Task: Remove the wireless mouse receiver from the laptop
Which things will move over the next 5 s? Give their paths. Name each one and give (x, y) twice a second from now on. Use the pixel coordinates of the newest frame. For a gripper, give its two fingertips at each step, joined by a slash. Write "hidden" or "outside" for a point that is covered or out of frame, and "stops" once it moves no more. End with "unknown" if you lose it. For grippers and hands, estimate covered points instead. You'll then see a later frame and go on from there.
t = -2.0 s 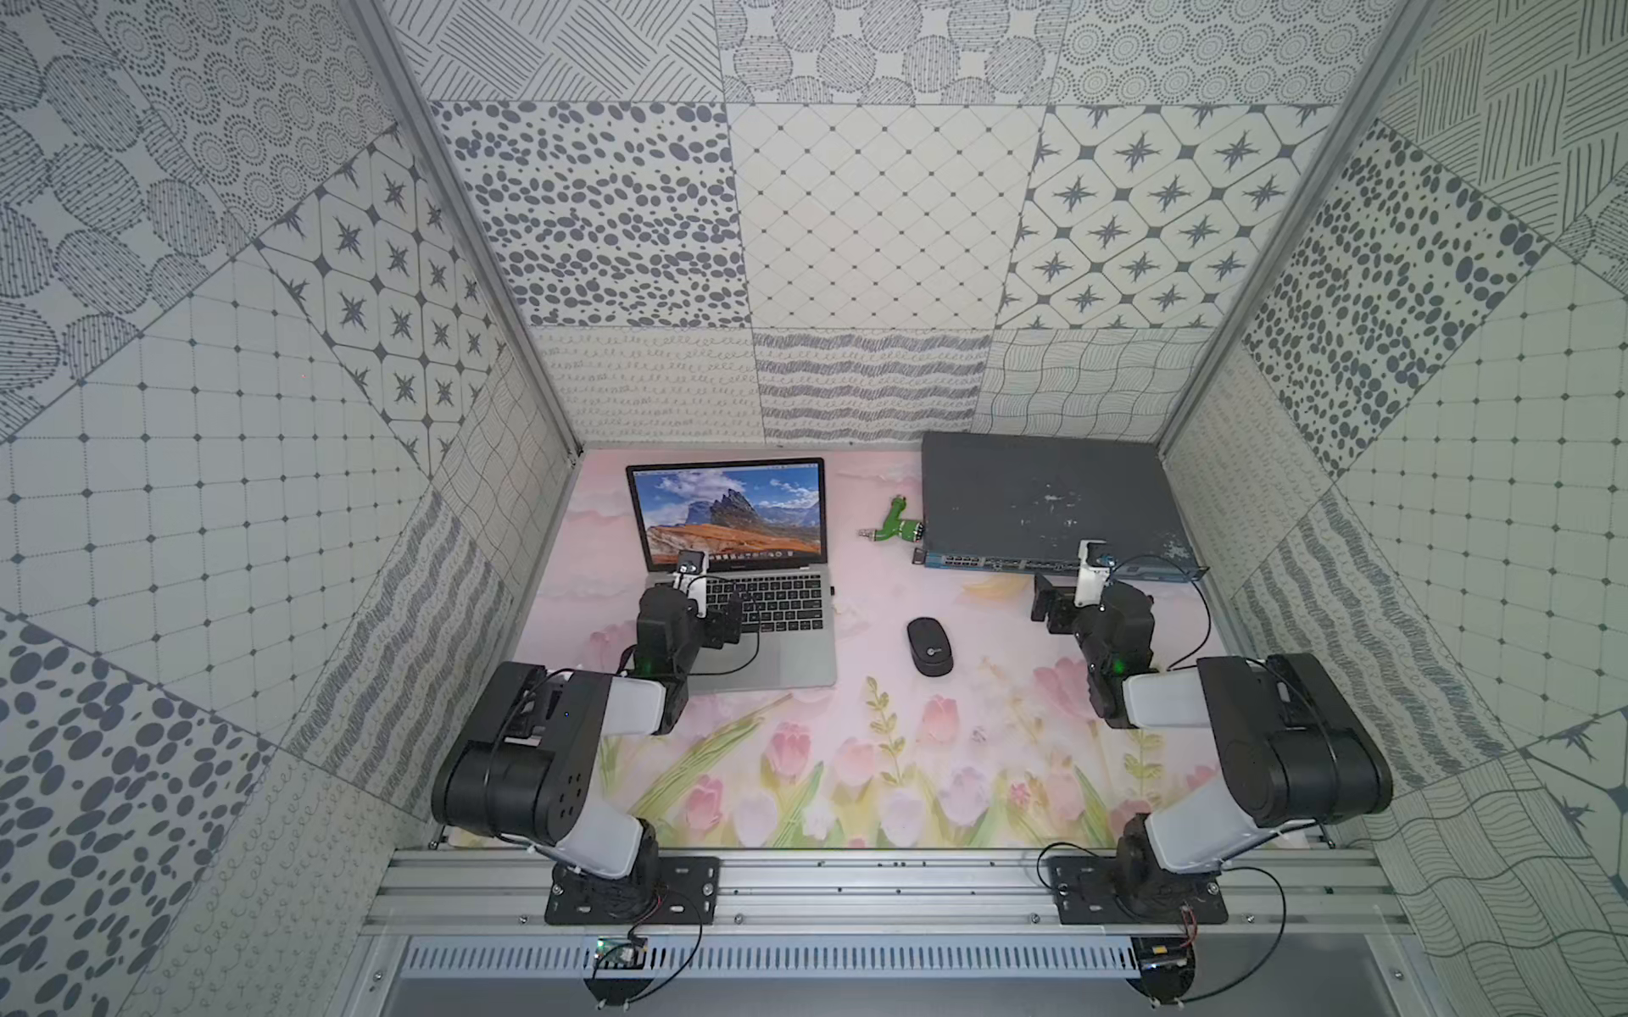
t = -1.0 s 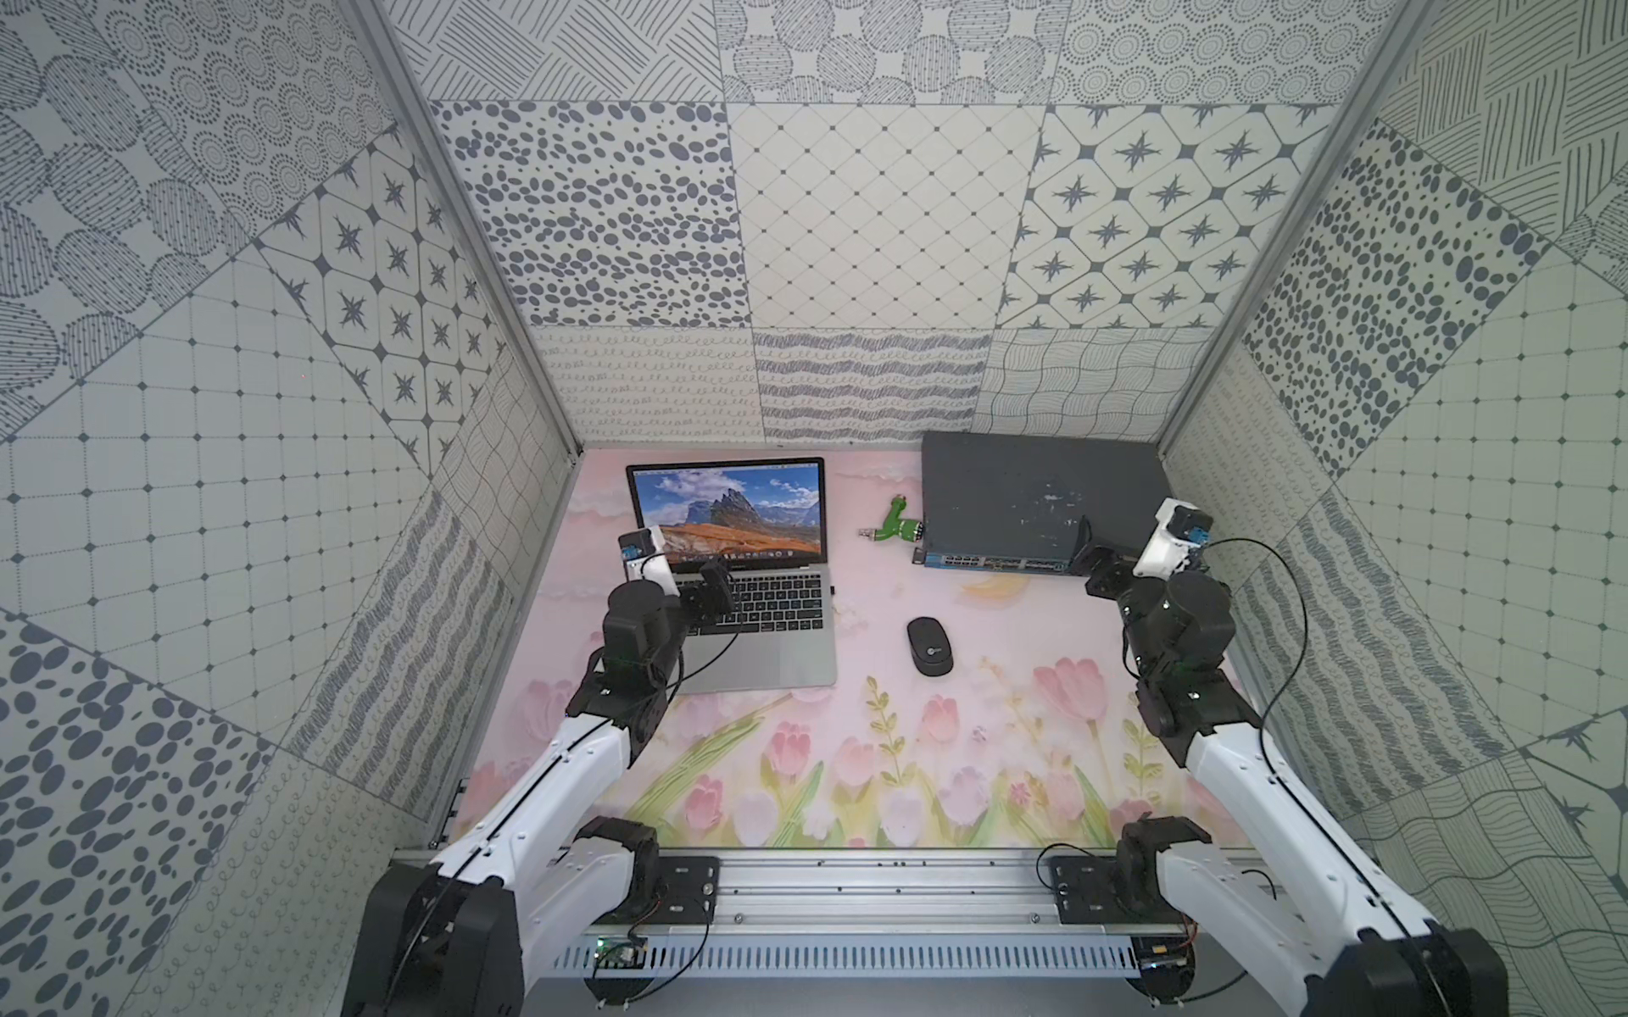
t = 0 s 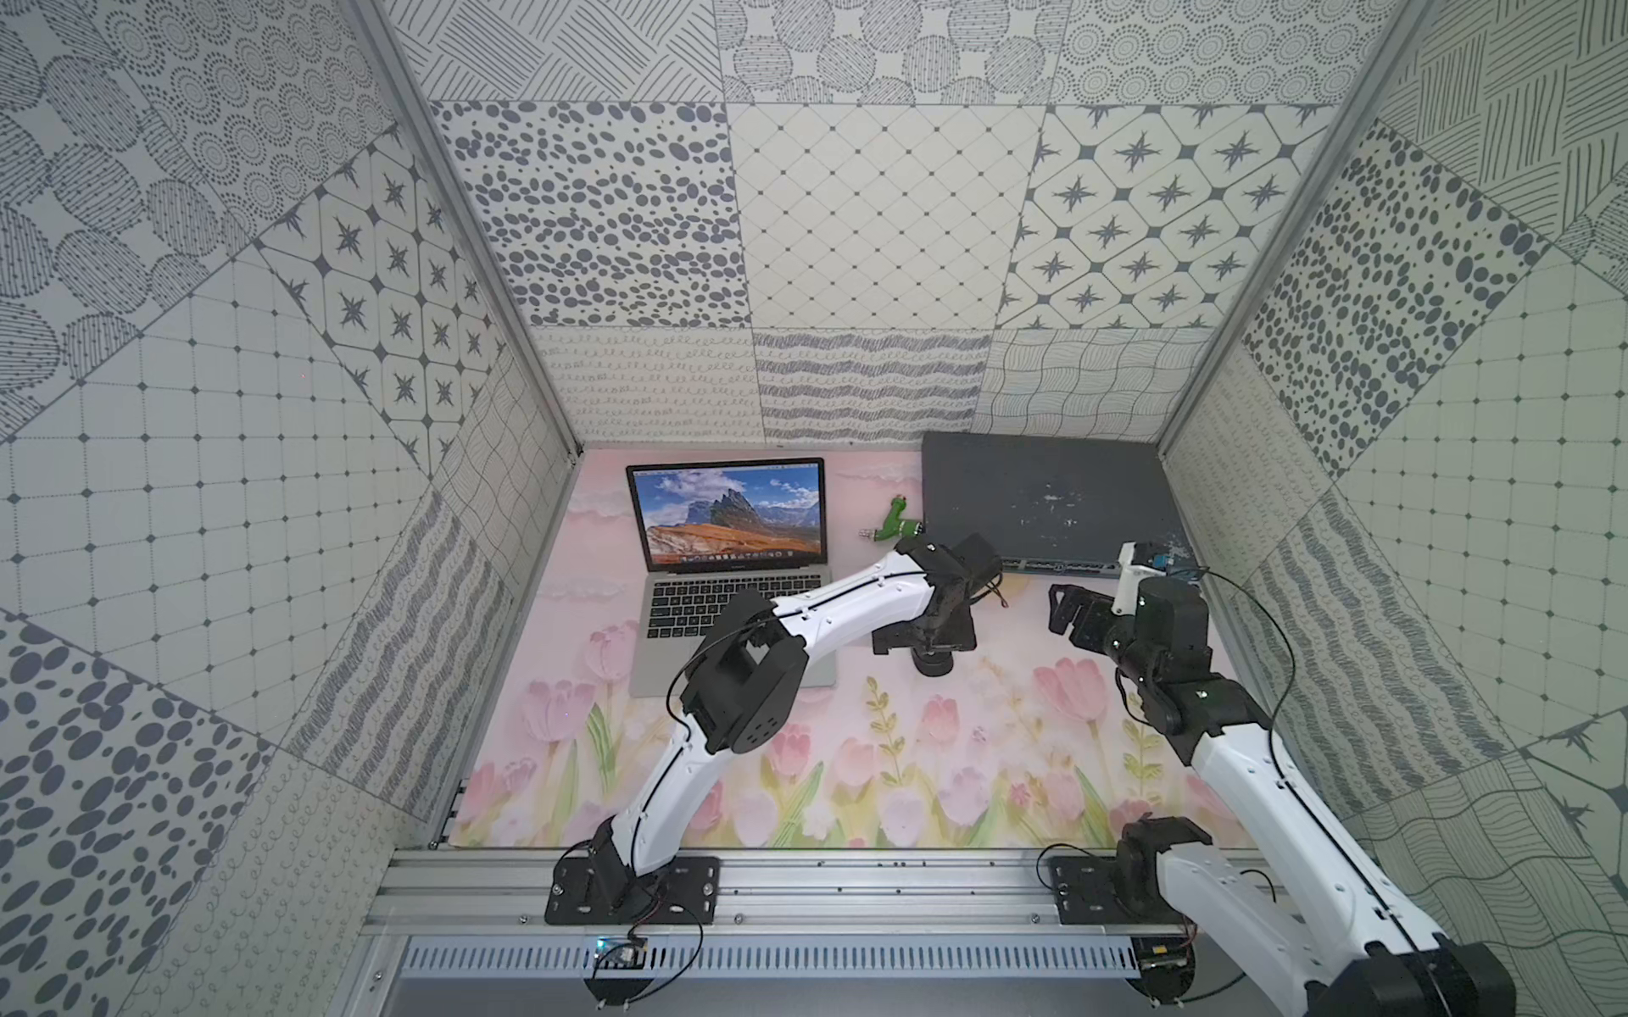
black wireless mouse: (928, 646) (928, 644) (926, 636) (910, 615) (872, 583) (866, 574) (849, 569) (844, 567) (846, 565) (872, 556) (869, 650)
robot's left gripper: (890, 648)/(951, 645) (898, 655)/(954, 652) (912, 650)/(949, 648) (891, 613)/(932, 616) (865, 570)/(890, 585) (865, 567)/(881, 572) (849, 562)/(858, 565) (846, 561)/(853, 563) (842, 561)/(847, 564) (823, 572)/(835, 573) (731, 611)/(767, 617)
robot's right gripper: (1053, 589)/(1111, 606) (1049, 592)/(1105, 609) (1046, 597)/(1101, 614) (1023, 583)/(1061, 582) (949, 714)/(960, 641) (827, 674)/(878, 607) (860, 616)/(924, 567) (825, 591)/(878, 548) (817, 575)/(842, 553) (842, 567)/(864, 546) (856, 643)/(866, 619)

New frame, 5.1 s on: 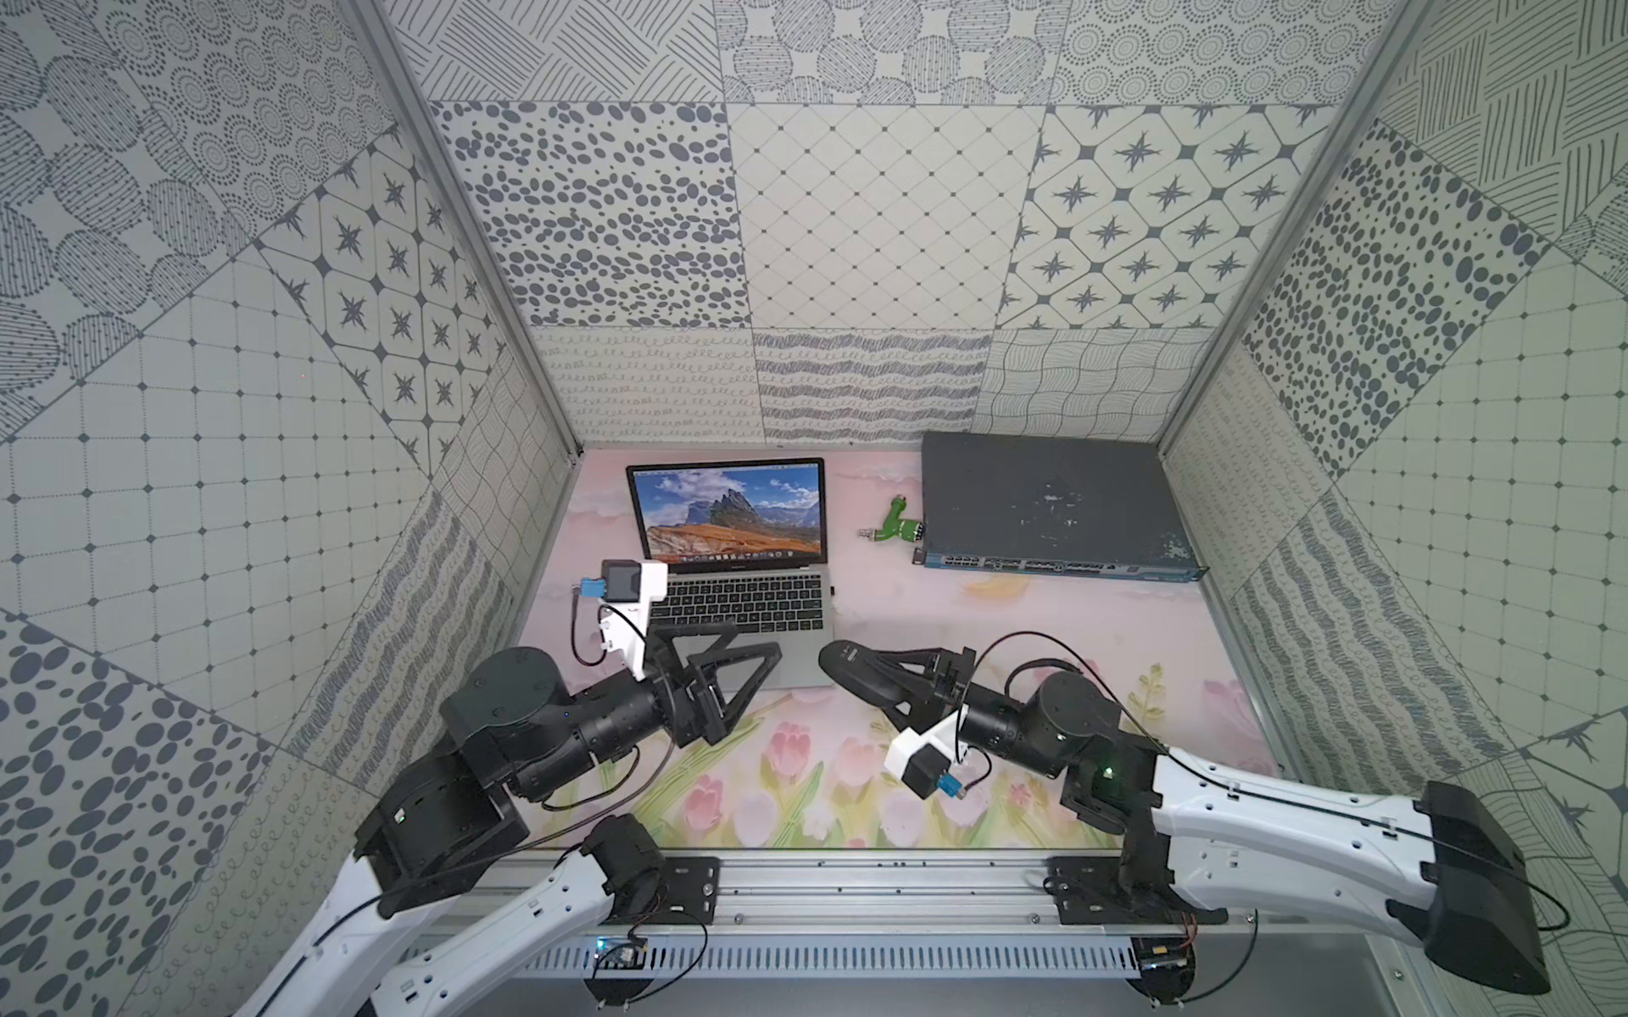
black wireless mouse: (867, 674) (874, 771) (870, 791) (873, 796) (874, 789) (855, 726) (842, 679) stops
robot's left gripper: (738, 627)/(780, 648) (801, 695)/(824, 769) (855, 754)/(850, 832) (874, 772)/(867, 833) (875, 775)/(870, 826) (840, 682)/(851, 736) (832, 654)/(845, 705) stops
robot's right gripper: (859, 678)/(867, 654) (877, 792)/(876, 770) (873, 789)/(870, 769) (874, 797)/(871, 777) (876, 805)/(870, 756) (945, 745)/(984, 654) (884, 672)/(922, 658) (855, 698)/(880, 687) stops

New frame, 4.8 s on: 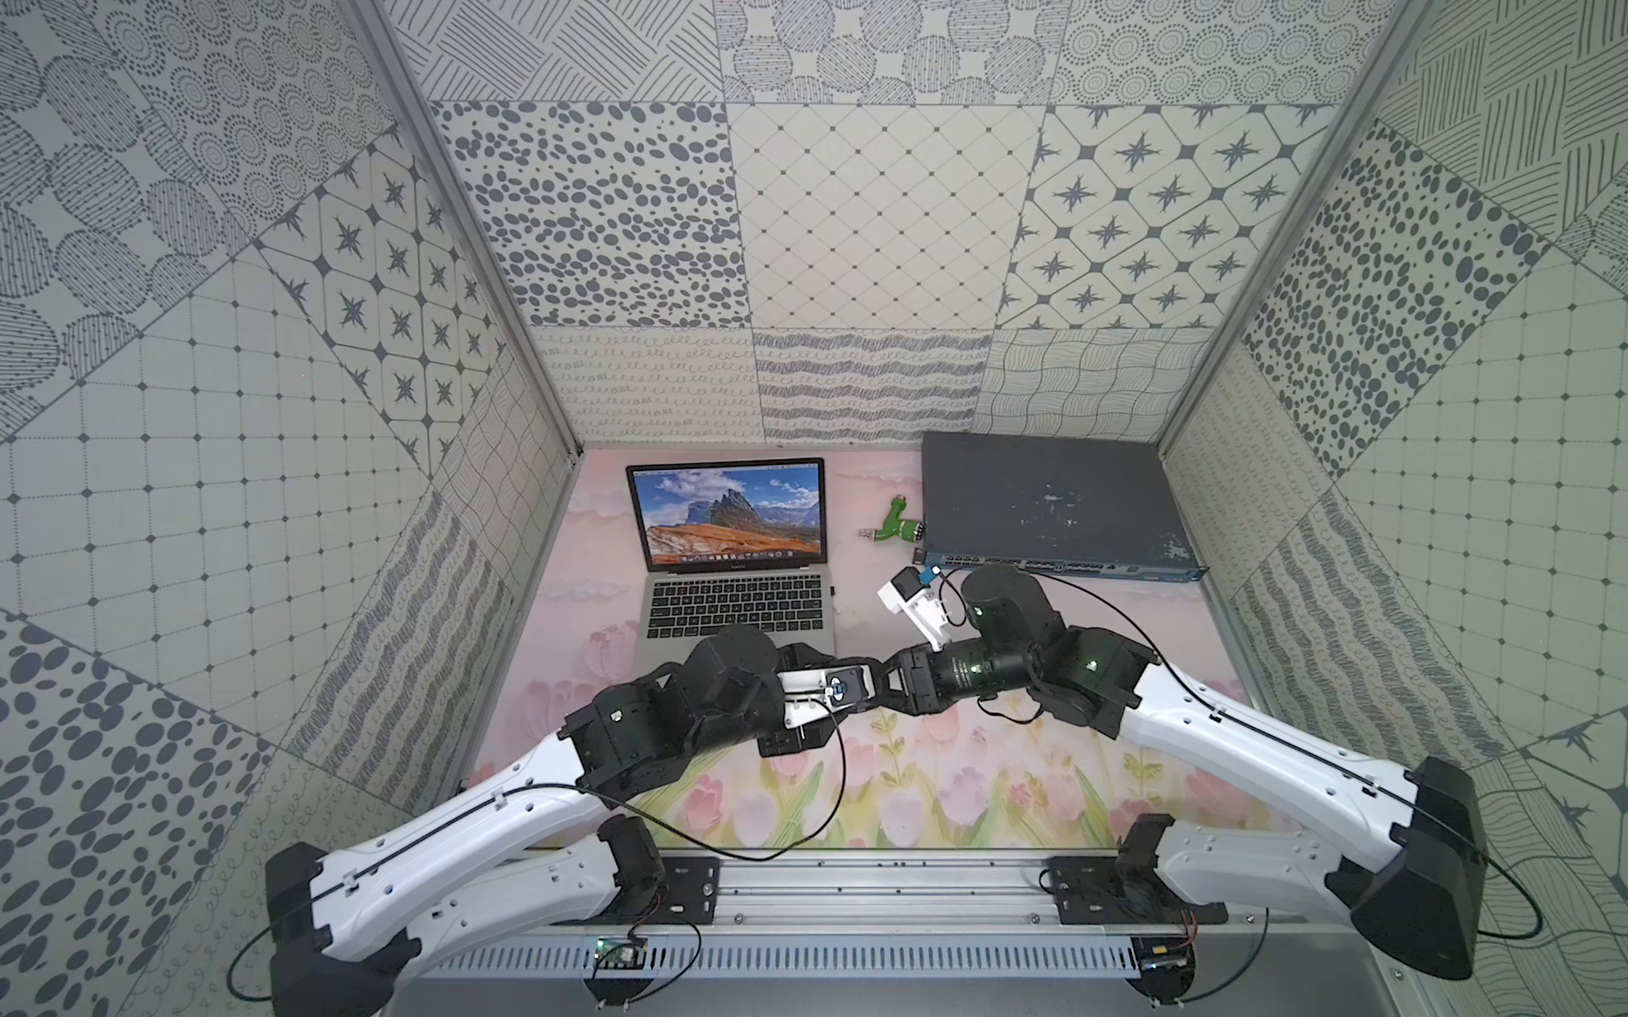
black wireless mouse: (845, 686) (845, 686) (845, 686) (845, 687) (848, 689) (853, 701) (861, 738) (879, 751) (893, 755) stops
black mouse battery cover: (875, 684) (877, 684) (883, 684) (914, 670) (985, 639) (1006, 625) (1018, 625) stops
robot's left gripper: (832, 662)/(842, 713) (832, 662)/(843, 713) (832, 663)/(843, 713) (832, 663)/(843, 713) (834, 666)/(845, 716) (840, 672)/(851, 722) (855, 712)/(866, 759) (868, 732)/(876, 777) (886, 737)/(894, 780) (886, 712)/(900, 781) (699, 575)/(761, 588)
robot's right gripper: (856, 689)/(867, 685) (869, 676)/(885, 671) (876, 677)/(881, 675) (907, 647)/(910, 647) (970, 604)/(972, 604) (1004, 613)/(1028, 617) (997, 613)/(1022, 616) (996, 614)/(1021, 617) (993, 613)/(1018, 617) (983, 613)/(1010, 616) (888, 571)/(906, 550)

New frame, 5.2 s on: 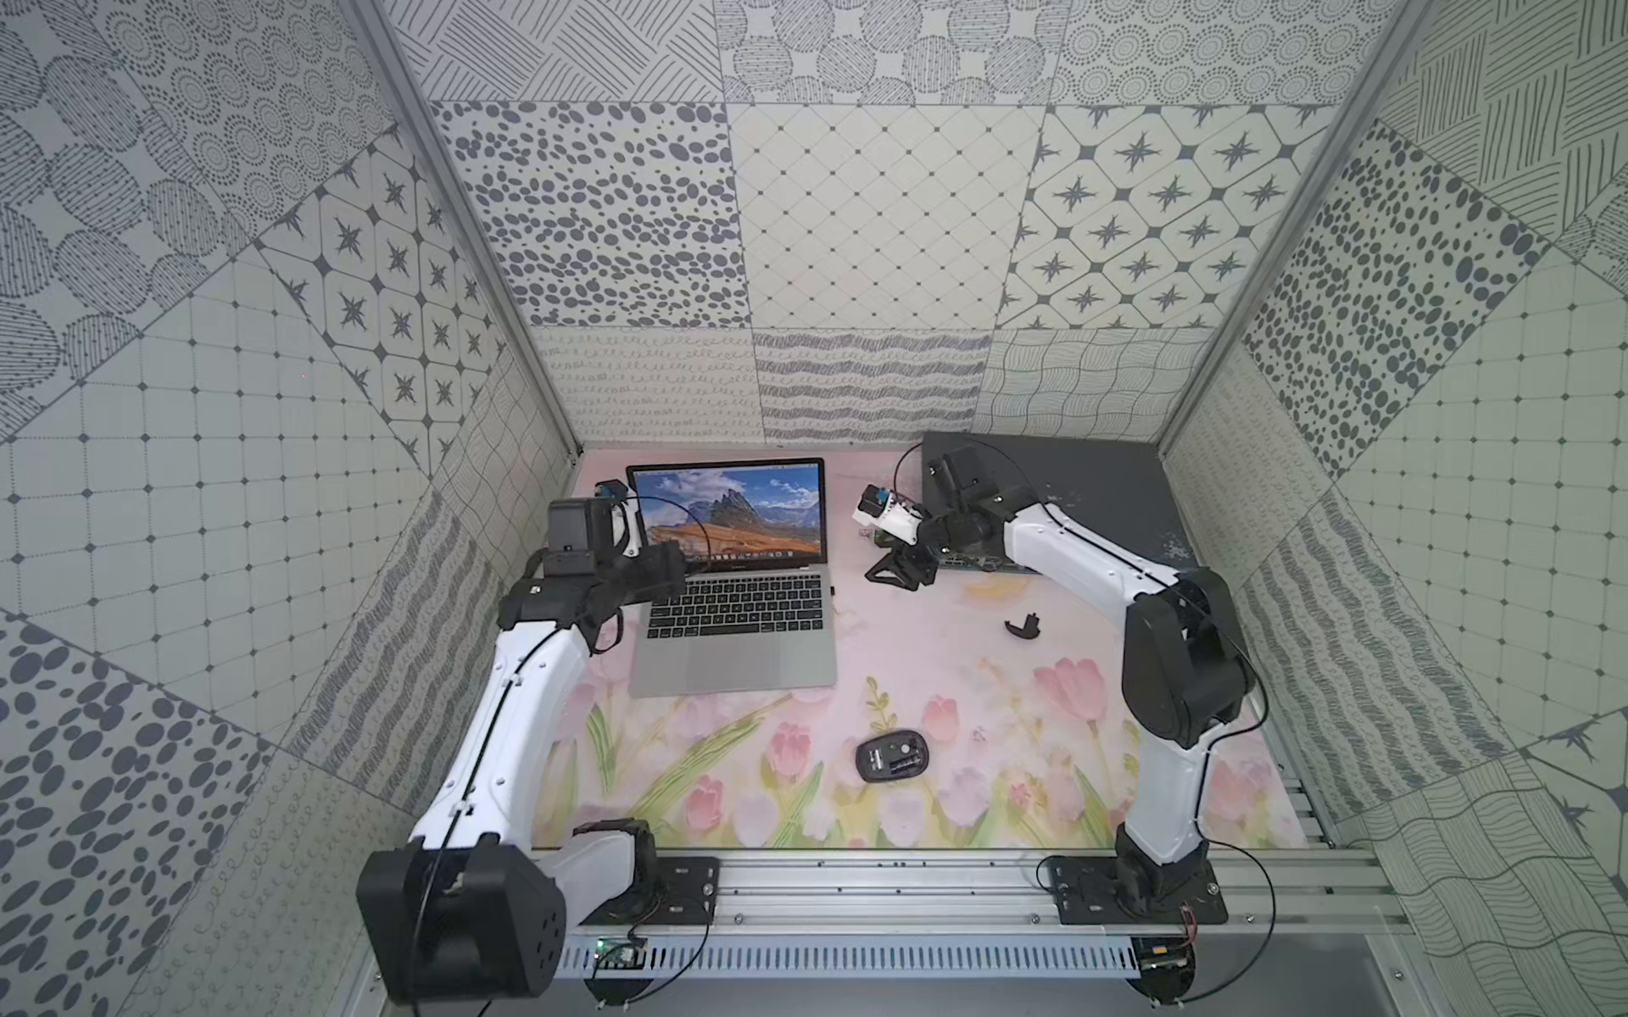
small USB receiver: (832, 590) (832, 590) (832, 590) (832, 590) (832, 590) (832, 590) (832, 590) (864, 588) (875, 582) (866, 613) (864, 631)
robot's left gripper: (630, 571)/(684, 562) (624, 611)/(656, 598) (628, 626)/(651, 616) (643, 631)/(654, 626) (644, 630)/(652, 626) (644, 630)/(652, 626) (644, 630)/(653, 626) (645, 630)/(654, 626) (629, 612)/(644, 606) (786, 624)/(803, 620) (850, 618)/(859, 616)
robot's right gripper: (869, 577)/(879, 546) (860, 604)/(860, 577) (857, 611)/(854, 584) (858, 612)/(854, 583) (850, 612)/(846, 588) (837, 600)/(835, 587) (835, 595)/(834, 588) (849, 595)/(849, 588) (897, 583)/(898, 575) (866, 628)/(867, 618) (877, 636)/(877, 625)

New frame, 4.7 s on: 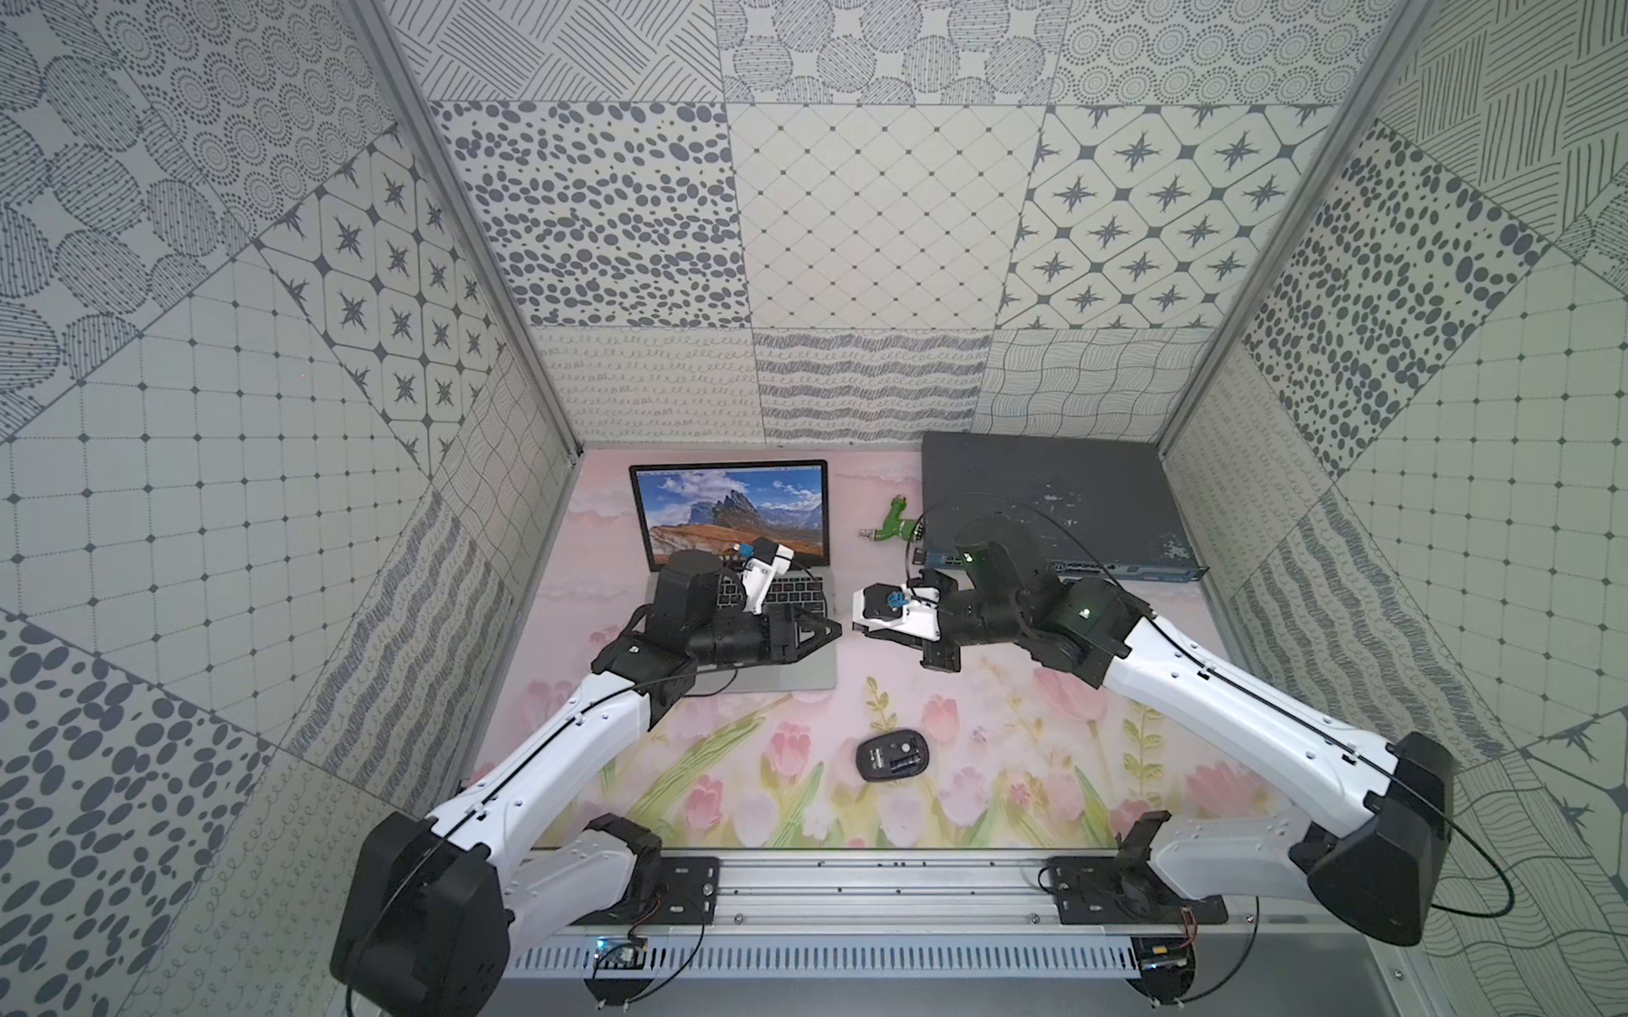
robot's left gripper: (824, 633)/(838, 630) (859, 616)/(865, 615) (871, 624)/(876, 624) (871, 637)/(872, 637) (871, 635)/(873, 635) (884, 630)/(884, 631) (874, 651)/(873, 652) (874, 657)/(873, 658) stops
robot's right gripper: (870, 633)/(870, 622) (877, 637)/(878, 626) (879, 640)/(880, 629) (881, 639)/(882, 627) (884, 667)/(884, 626) (901, 672)/(904, 635) (886, 650)/(888, 618) (882, 663)/(884, 631) (878, 667)/(878, 644) stops

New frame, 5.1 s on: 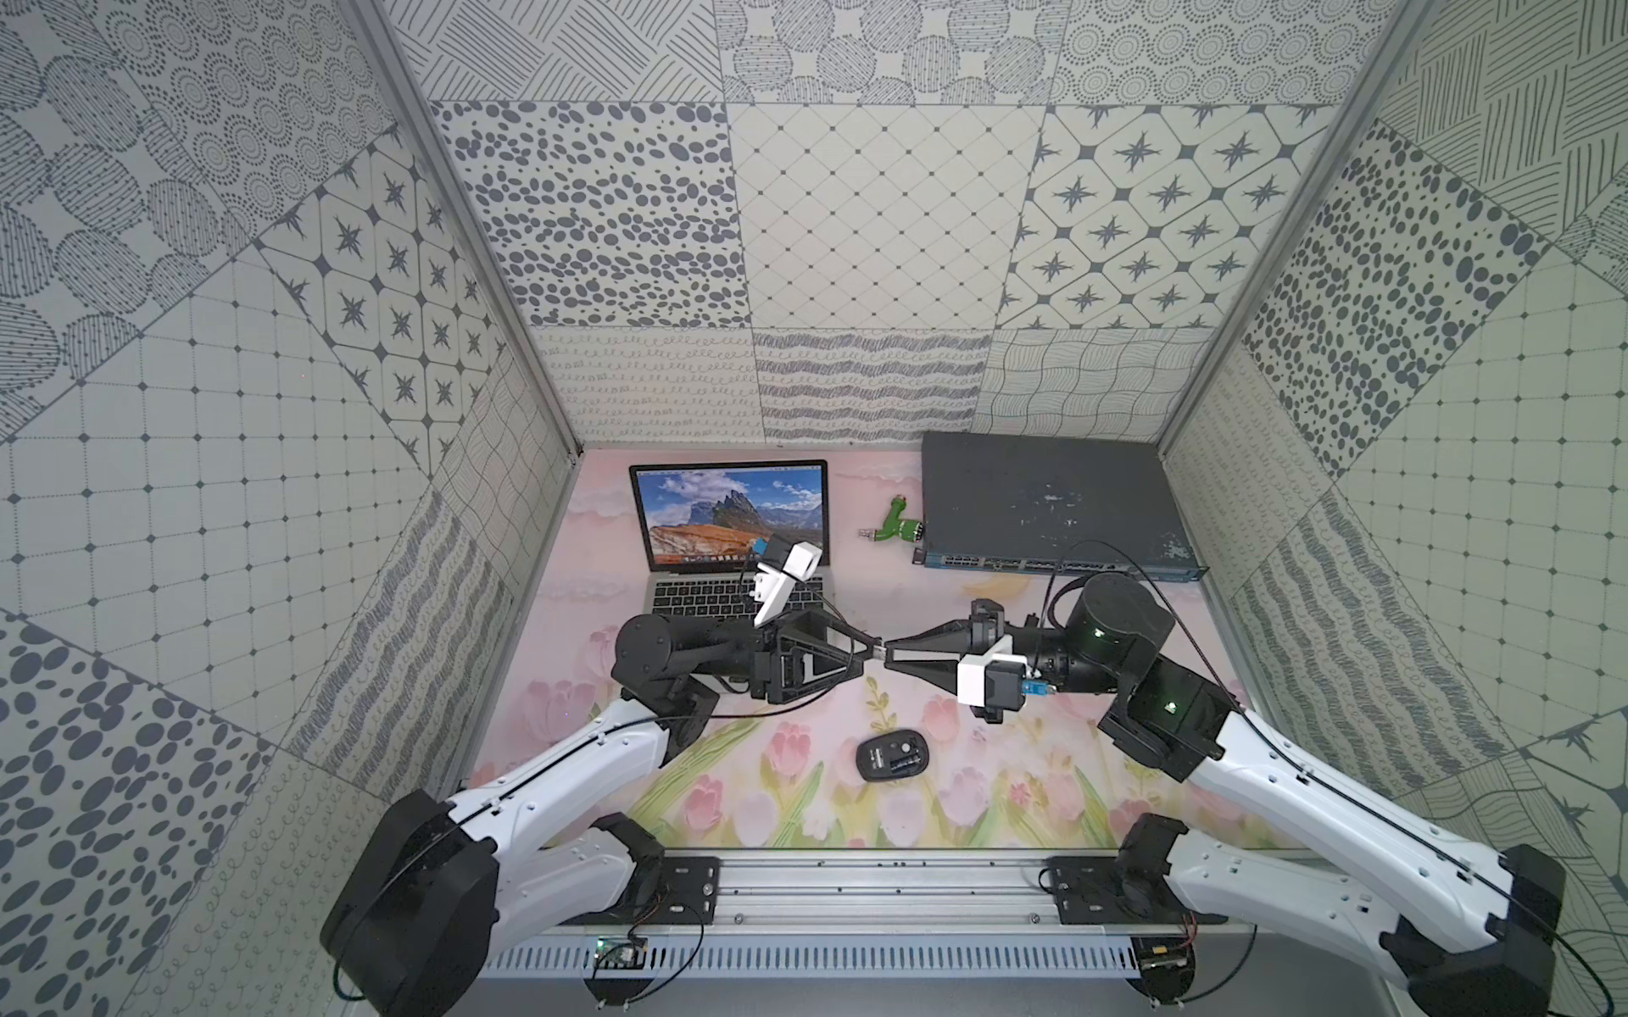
robot's left gripper: (879, 649)/(862, 666) (905, 679)/(926, 707) (881, 743)/(902, 800) (868, 731)/(876, 790) (865, 734)/(866, 794) (877, 721)/(878, 777) (883, 728)/(882, 776) (890, 734)/(888, 780) (891, 741)/(891, 792) (896, 746)/(903, 792) (901, 750)/(910, 794)
robot's right gripper: (885, 664)/(885, 648) (939, 709)/(940, 694) (949, 727)/(950, 713) (948, 734)/(949, 721) (948, 738)/(948, 725) (950, 735)/(951, 722) (951, 733)/(952, 721) (954, 725)/(956, 712) (946, 716)/(948, 703) stops

